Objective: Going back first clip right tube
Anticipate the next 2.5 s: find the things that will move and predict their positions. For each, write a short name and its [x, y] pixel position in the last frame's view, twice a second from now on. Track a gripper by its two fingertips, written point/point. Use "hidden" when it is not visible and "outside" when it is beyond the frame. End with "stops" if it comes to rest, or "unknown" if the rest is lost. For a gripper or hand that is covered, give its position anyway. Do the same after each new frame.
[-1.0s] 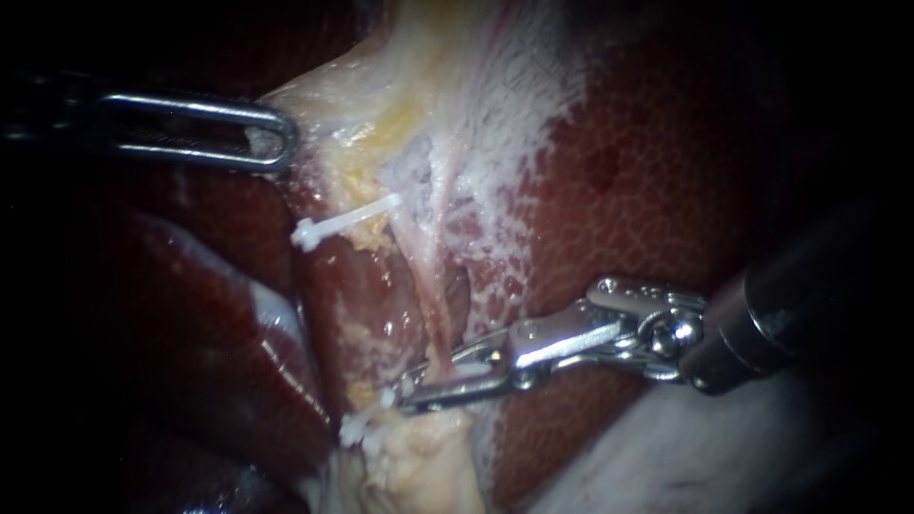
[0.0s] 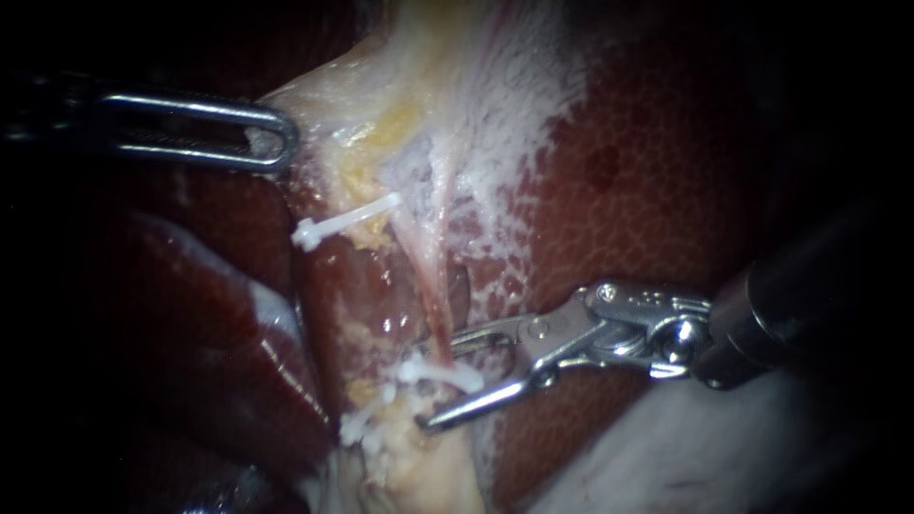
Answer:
white surgical clip: [437, 374] [436, 371] [436, 374] [438, 374] [443, 374] [456, 375]
gallbladder: [400, 106] [400, 106] [400, 106] [401, 107] [406, 110] [422, 123]
left gripper: [296, 144]/[288, 138] [296, 144]/[288, 138] [296, 144]/[288, 138] [300, 147]/[293, 141] [306, 148]/[299, 143] [356, 181]/[347, 175]
right gripper: [416, 351]/[421, 424] [408, 327]/[426, 411] [431, 311]/[463, 398] [530, 283]/[551, 383] [558, 256]/[584, 357] [560, 247]/[578, 350]

